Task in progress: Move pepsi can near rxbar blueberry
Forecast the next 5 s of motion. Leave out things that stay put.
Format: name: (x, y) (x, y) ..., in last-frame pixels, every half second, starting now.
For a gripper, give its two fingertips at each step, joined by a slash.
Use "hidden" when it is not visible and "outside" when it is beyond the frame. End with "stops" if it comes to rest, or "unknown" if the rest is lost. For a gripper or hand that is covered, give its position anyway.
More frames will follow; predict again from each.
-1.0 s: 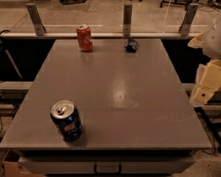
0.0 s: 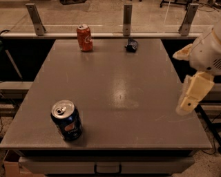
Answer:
blue pepsi can: (67, 120) (67, 120) (67, 120) (67, 120) (67, 120) (66, 119) (64, 116) (79, 105) (96, 91) (110, 78) (131, 59)
robot gripper: (174, 56)/(181, 112) (142, 73)/(149, 131) (122, 82)/(128, 139) (107, 86)/(112, 142) (93, 90)/(96, 145) (76, 98)/(75, 138) (68, 106)/(65, 129) (84, 96)/(80, 117) (100, 83)/(96, 104) (115, 70)/(110, 91) (135, 52)/(130, 71)

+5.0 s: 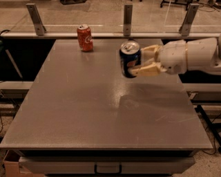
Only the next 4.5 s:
blue pepsi can: (131, 59) (140, 42) (149, 31) (155, 29) (154, 35) (152, 38) (149, 40) (148, 41) (151, 43) (151, 43)
robot gripper: (135, 52)/(130, 71) (144, 36)/(139, 52) (152, 27)/(146, 40) (157, 25)/(151, 37) (156, 31)/(150, 42) (154, 35)/(148, 45) (152, 37)/(145, 47) (153, 36)/(143, 52) (164, 32)/(142, 58) (174, 28)/(149, 60)

